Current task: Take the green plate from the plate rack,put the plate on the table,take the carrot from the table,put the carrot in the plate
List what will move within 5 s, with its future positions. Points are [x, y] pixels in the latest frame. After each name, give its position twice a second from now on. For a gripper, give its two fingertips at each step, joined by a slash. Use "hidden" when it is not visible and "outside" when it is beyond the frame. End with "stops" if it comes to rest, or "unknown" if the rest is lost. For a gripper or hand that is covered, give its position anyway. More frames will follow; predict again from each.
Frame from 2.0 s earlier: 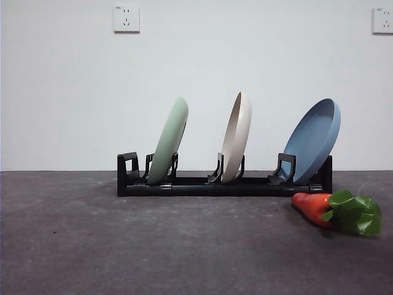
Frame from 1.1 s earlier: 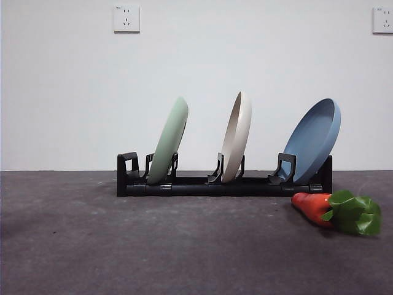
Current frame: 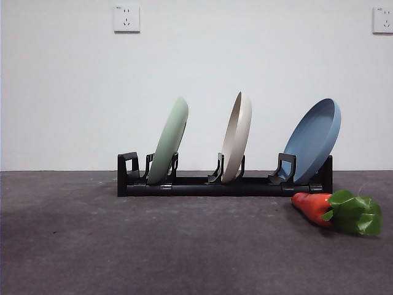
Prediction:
green plate: [168, 140] [168, 140] [168, 140] [168, 140] [168, 140] [167, 132] [154, 72] [146, 95] [166, 175] [179, 217] [179, 222]
left gripper: outside outside [128, 64]/[165, 42] [157, 115]/[192, 110] [169, 127]/[185, 127] [164, 111]/[178, 112] [153, 46]/[167, 47] [153, 81]/[163, 86] [174, 173]/[184, 189] [197, 198]/[212, 220] [224, 149]/[247, 166]

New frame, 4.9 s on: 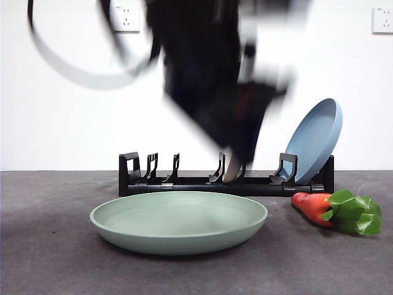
carrot with green leaves: [337, 212] [337, 212] [337, 212] [342, 213] [338, 208] [232, 207] [193, 212] [194, 216] stops
right gripper: outside [303, 118]/[363, 143] [299, 214]/[364, 210] [315, 213]/[345, 205] [312, 206]/[340, 197] [206, 205]/[236, 197] [157, 204]/[199, 201] [196, 122]/[258, 143] outside outside outside

